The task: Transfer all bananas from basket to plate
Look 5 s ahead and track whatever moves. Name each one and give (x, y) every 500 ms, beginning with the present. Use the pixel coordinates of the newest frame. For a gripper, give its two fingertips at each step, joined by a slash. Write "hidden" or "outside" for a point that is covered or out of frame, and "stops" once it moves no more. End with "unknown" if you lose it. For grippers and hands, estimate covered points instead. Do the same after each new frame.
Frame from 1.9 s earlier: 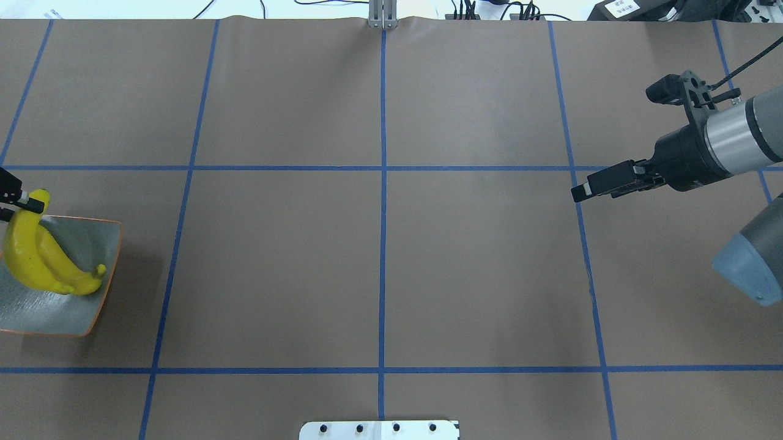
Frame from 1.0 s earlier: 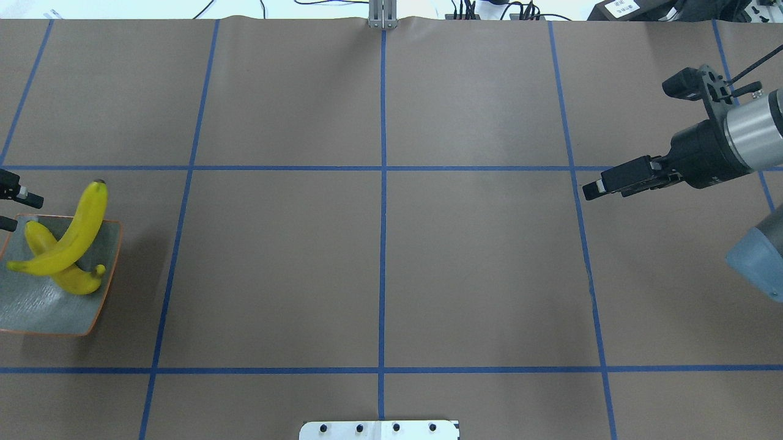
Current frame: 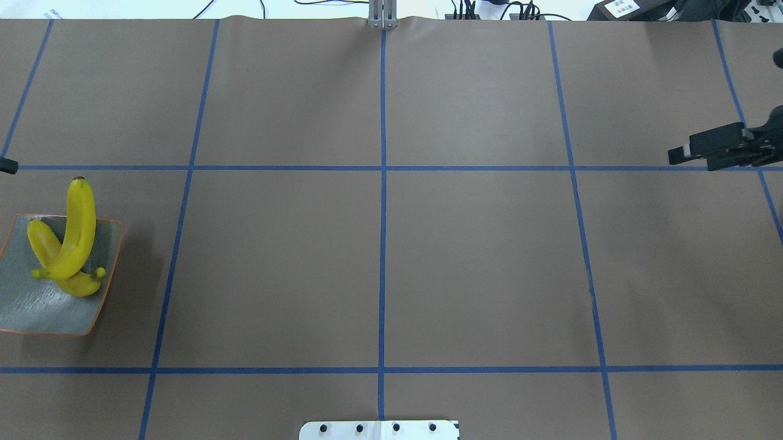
robot's left gripper: outside/(19, 173) outside outside outside outside outside outside outside outside outside outside
robot's right gripper: (667, 160)/(703, 166) (776, 150)/outside outside outside outside outside outside outside outside outside (775, 153)/outside

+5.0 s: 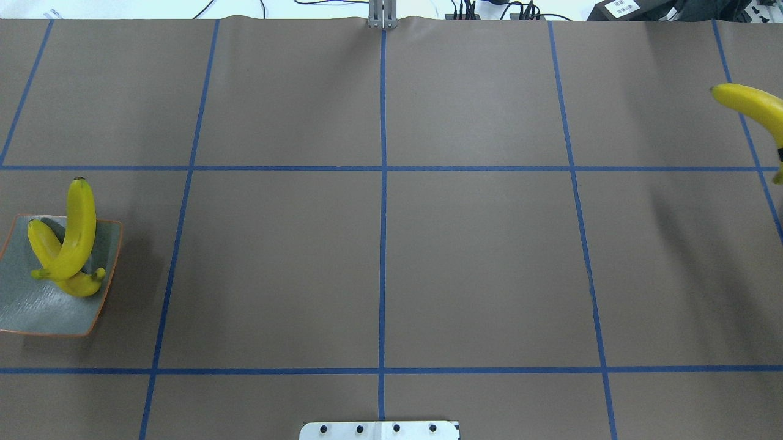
yellow banana: (767, 120) (582, 110) (469, 129) (404, 137) (372, 138) (359, 138) (351, 137) (347, 136) (315, 137) (221, 156) (108, 191)
robot's left gripper: outside (33, 79)/(59, 55) (148, 79)/(174, 44) (259, 106)/(289, 64) (304, 128)/(336, 83) (318, 122)/(347, 72) (322, 120)/(348, 74) (334, 112)/(347, 87) (322, 116)/(334, 95) (208, 120)/(217, 99) (78, 165)/(89, 148)
robot's right gripper: outside (591, 131)/(608, 131) (458, 159)/(477, 159) (401, 168)/(421, 168) (362, 171)/(384, 173) (344, 175)/(366, 178) (335, 174)/(357, 178) (333, 166)/(355, 171) (340, 159)/(379, 167) (410, 155)/(456, 167) (463, 152)/(507, 165)

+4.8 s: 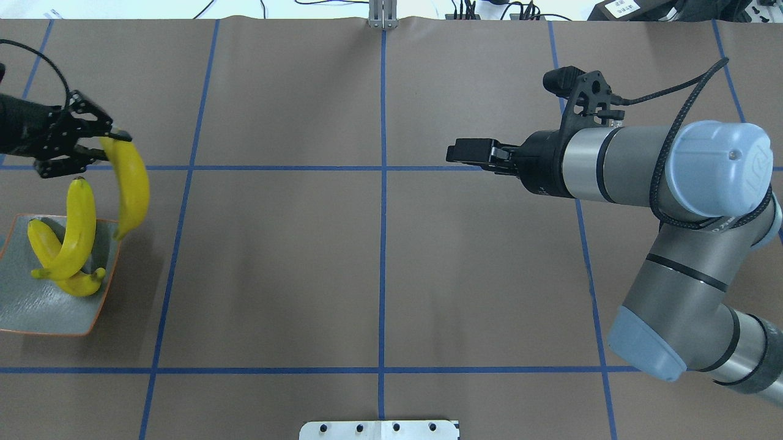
yellow banana: (131, 185) (62, 203) (0, 240) (1, 270) (9, 280) (16, 287) (19, 291) (36, 277) (31, 273) stops
robot's left gripper: (119, 154)/(129, 137) (14, 178)/(28, 162) outside outside outside/(2, 234) outside/(14, 242) (1, 261)/(19, 245) (1, 265)/(25, 243) outside/(33, 233) (23, 234)/(62, 197) (83, 160)/(119, 120)
robot's right gripper: (450, 154)/(495, 166) (492, 143)/(535, 157) (514, 140)/(557, 154) (529, 139)/(571, 154) (576, 136)/(620, 148) (581, 133)/(625, 145) (583, 132)/(627, 145) (583, 130)/(627, 143) (584, 129)/(627, 142) (634, 125)/(678, 139) (764, 158)/outside

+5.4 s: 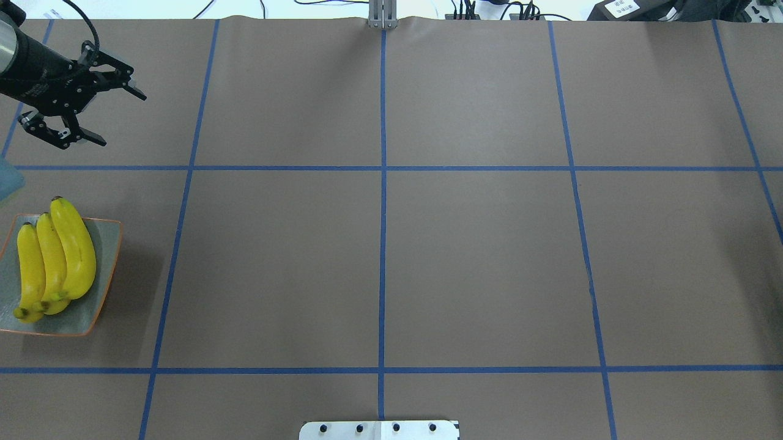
robot's left gripper: (104, 140)/(141, 99) (113, 136)/(150, 96) (117, 135)/(153, 95) (118, 136)/(155, 95) (121, 139)/(158, 98) (125, 140)/(162, 98) (126, 139)/(162, 98) (125, 139)/(161, 97) (125, 138)/(161, 96) (125, 136)/(161, 93) (160, 136)/(198, 95)

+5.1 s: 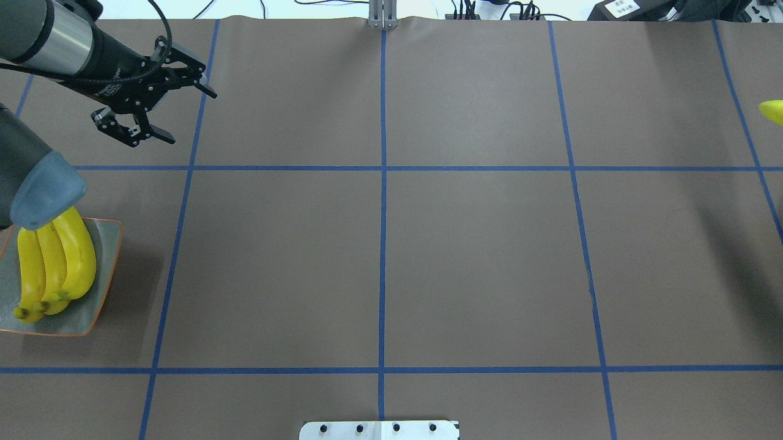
bright greenish-yellow banana: (776, 114) (662, 130) (587, 143) (516, 156) (470, 164) (460, 163) (453, 163) (451, 164) (432, 176) (311, 179) (191, 209)
robot's left gripper: (172, 137)/(211, 96) (225, 137)/(265, 95) (270, 133)/(309, 93) (337, 138)/(375, 96) (409, 146)/(447, 100) (423, 144)/(457, 99) (431, 139)/(455, 108) (437, 133)/(452, 113) (420, 143)/(434, 123) (310, 152)/(322, 134) (182, 175)/(194, 161)
robot's right gripper: outside (671, 140)/(688, 138) (523, 158)/(542, 159) (471, 166)/(491, 168) (461, 168)/(481, 170) (450, 167)/(470, 170) (446, 165)/(467, 169) (441, 159)/(462, 164) (444, 145)/(485, 157) (507, 137)/(548, 152) (542, 140)/(581, 156)

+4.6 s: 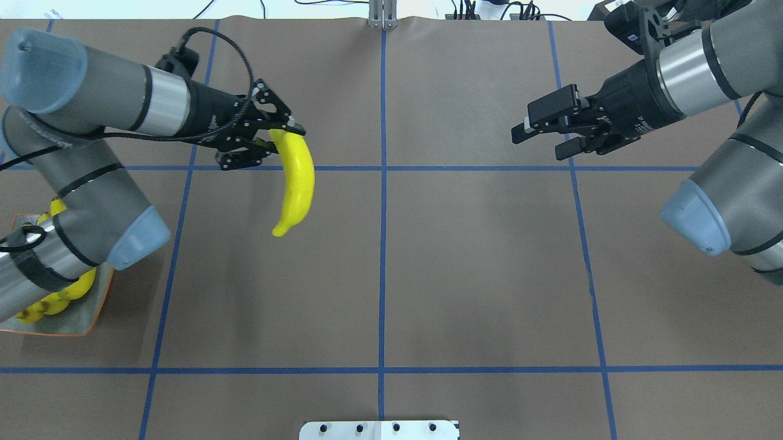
bright greenish-yellow banana: (296, 180) (177, 213) (128, 223) (108, 242) (94, 254) (81, 263) (76, 265) (85, 258) (87, 253) stops
robot's left gripper: (293, 151)/(304, 134) (172, 179)/(184, 165) (118, 187)/(135, 176) (97, 203)/(116, 193) (86, 216)/(106, 207) (72, 224)/(94, 216) (68, 225)/(89, 218) (57, 228)/(95, 214) (46, 217)/(102, 200) (1, 171)/(61, 162) outside
robot's right gripper: (513, 138)/(553, 153) (544, 140)/(584, 156) (554, 140)/(593, 156) (558, 141)/(598, 158) (560, 140)/(599, 156) (560, 140)/(600, 156) (560, 140)/(599, 157) (560, 140)/(600, 156) (573, 135)/(612, 153) (677, 118)/(717, 135) (781, 118)/outside

